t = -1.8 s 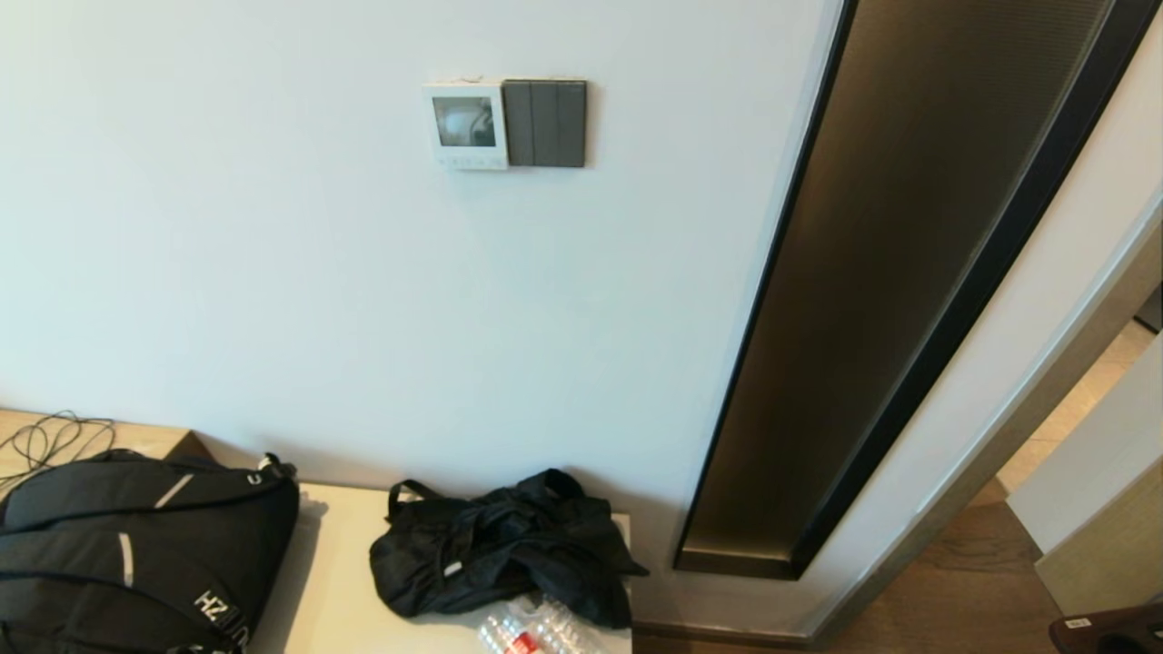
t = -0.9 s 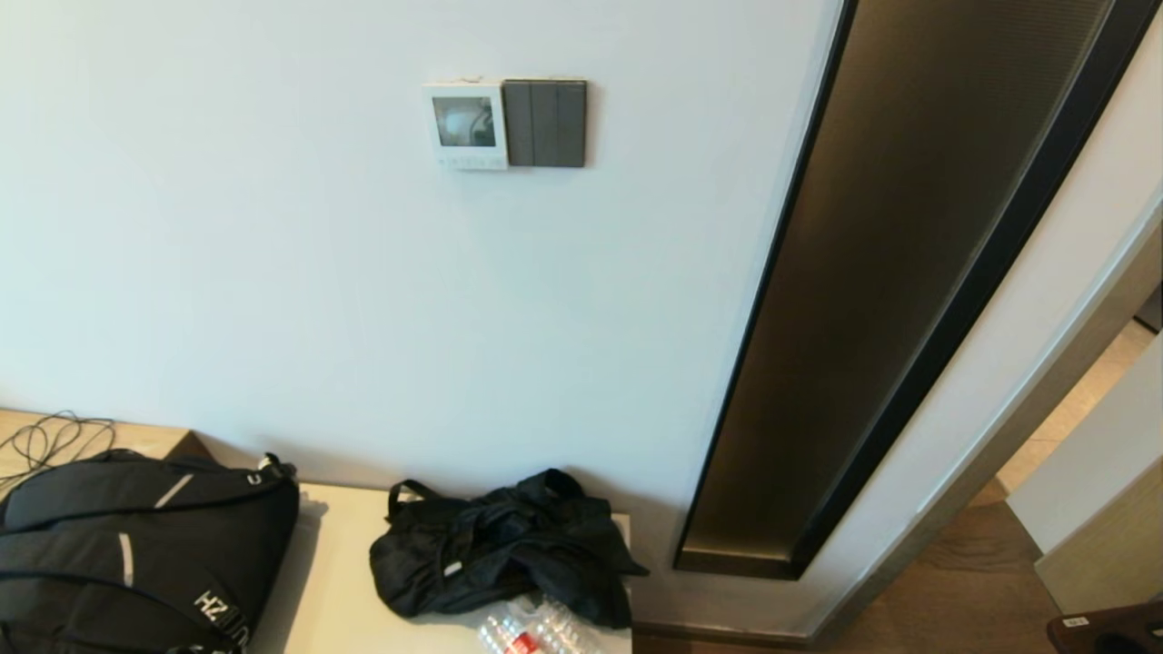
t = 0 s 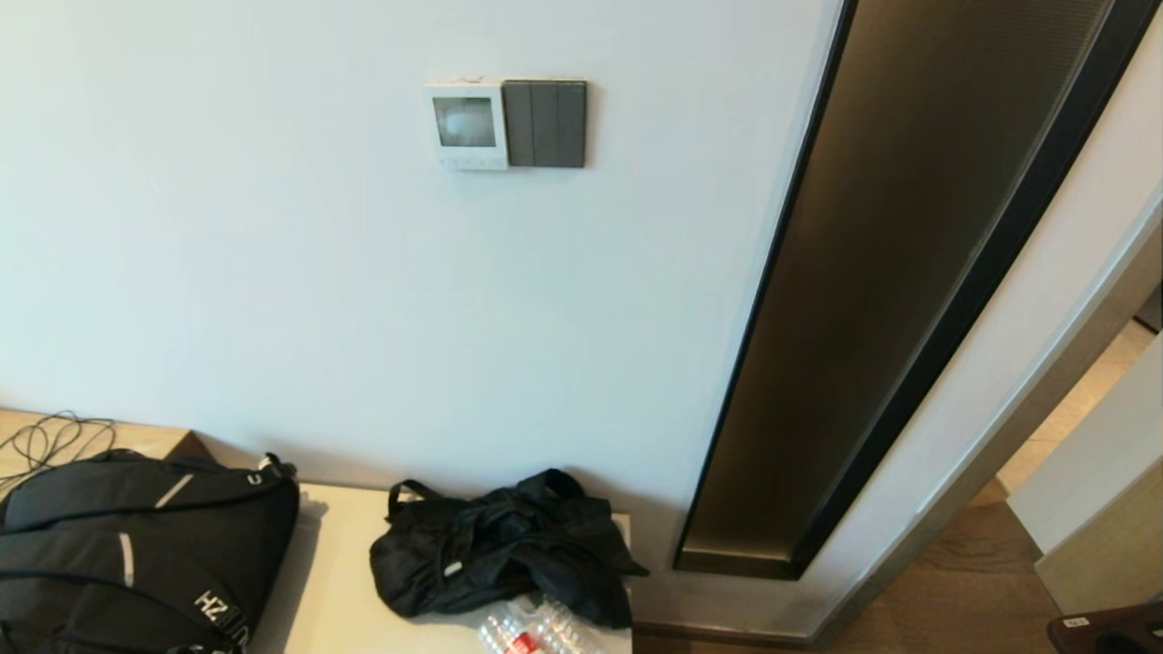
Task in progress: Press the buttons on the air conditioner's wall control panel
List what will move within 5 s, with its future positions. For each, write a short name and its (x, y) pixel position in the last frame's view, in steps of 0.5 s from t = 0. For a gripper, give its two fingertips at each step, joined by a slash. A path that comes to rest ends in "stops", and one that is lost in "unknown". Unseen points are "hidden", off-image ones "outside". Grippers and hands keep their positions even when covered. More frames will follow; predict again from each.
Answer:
robot's left gripper: outside outside (303, 113)/(305, 113) (444, 133)/(446, 133) (497, 146)/(499, 146) (530, 158)/(532, 158) (522, 162)/(523, 162) (514, 159)/(516, 159) (501, 156)/(503, 156) (499, 155)/(501, 155) (482, 130)/(483, 130)

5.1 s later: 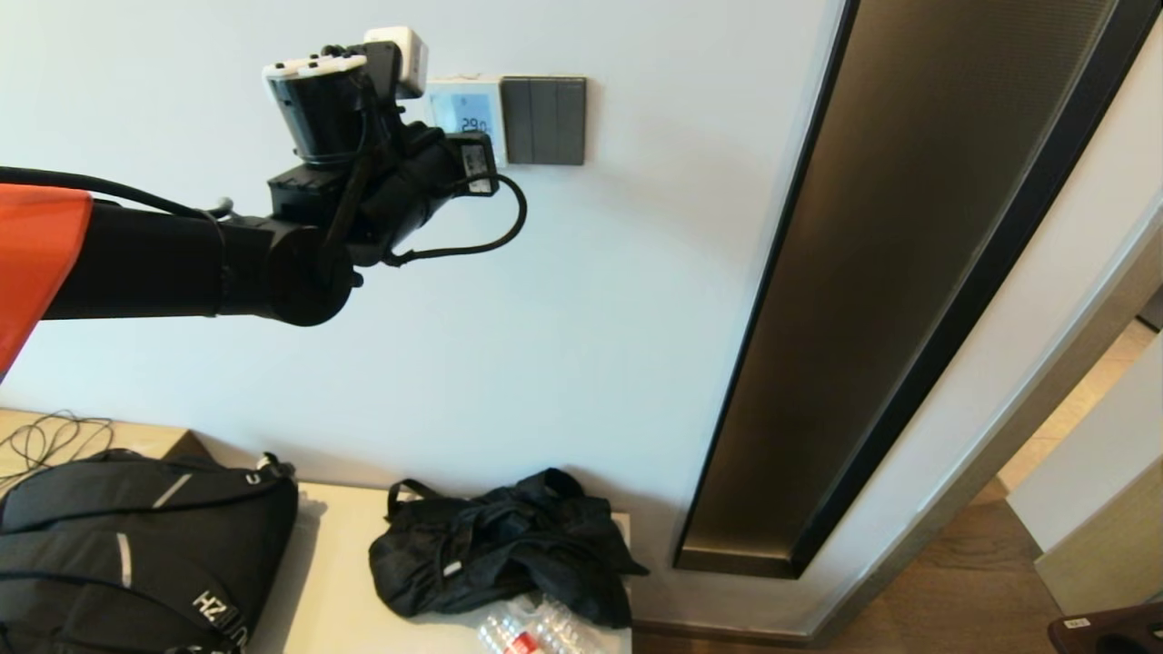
robot's left gripper: (476, 130)/(477, 130) (477, 152)/(478, 152) (477, 160)/(478, 160) (479, 163)/(481, 163) (481, 162)/(483, 162) (482, 163)/(484, 163) (481, 164)/(482, 164) (477, 160)/(479, 160) (477, 158)/(479, 158) (484, 162)/(486, 162) (487, 163)/(488, 163)

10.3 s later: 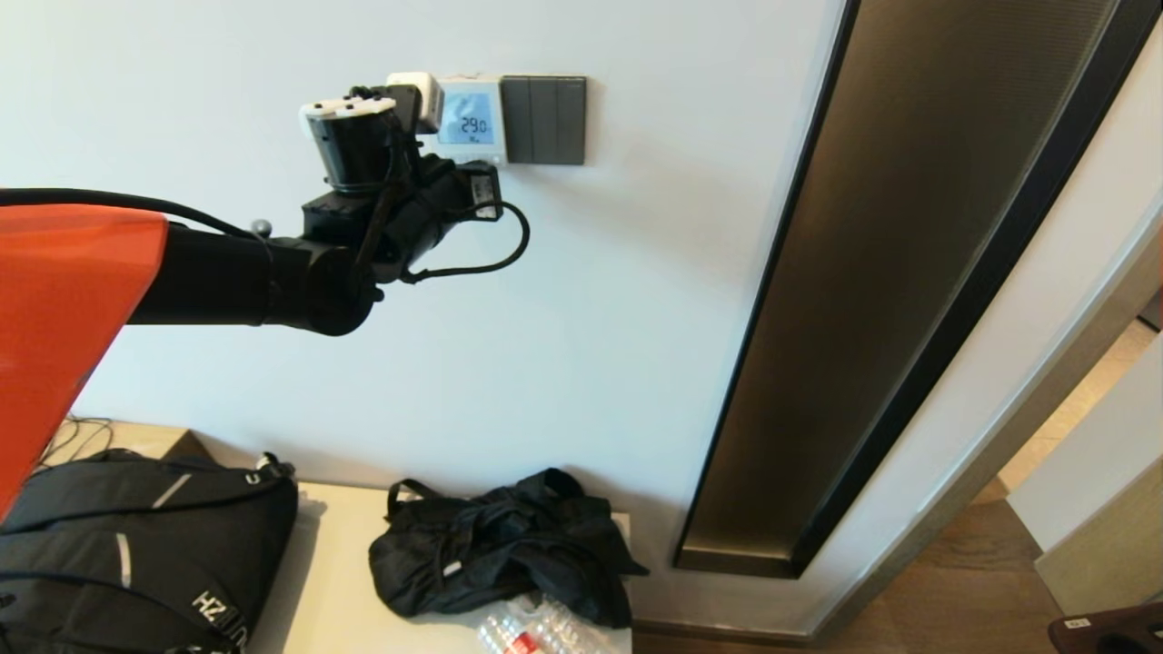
robot's left gripper: (485, 160)/(486, 160) (483, 160)/(485, 160) (453, 148)/(455, 148) (335, 174)/(337, 174) (142, 297)/(145, 297) (21, 465)/(24, 465) outside outside outside stops

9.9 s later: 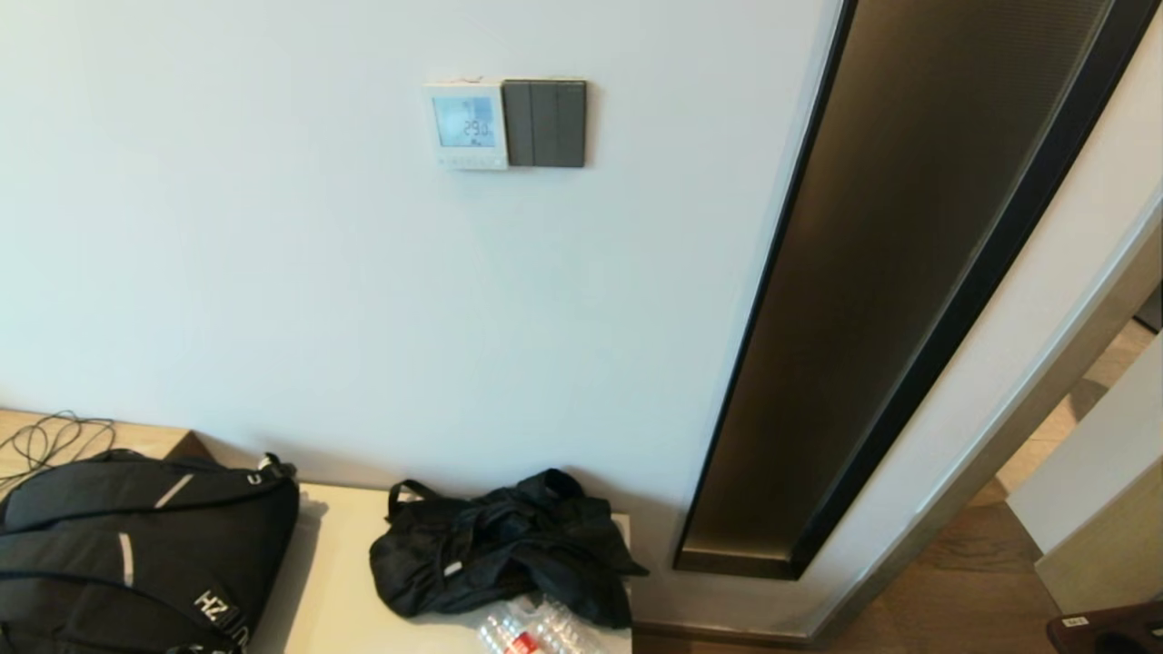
robot's left gripper: outside outside (251, 224)/(252, 224) (438, 145)/(440, 145) (523, 152)/(525, 152) (538, 162)/(539, 162) (531, 172)/(532, 172) (522, 169)/(523, 169) (512, 164)/(513, 163) (509, 163)/(511, 163) (502, 162)/(504, 162)

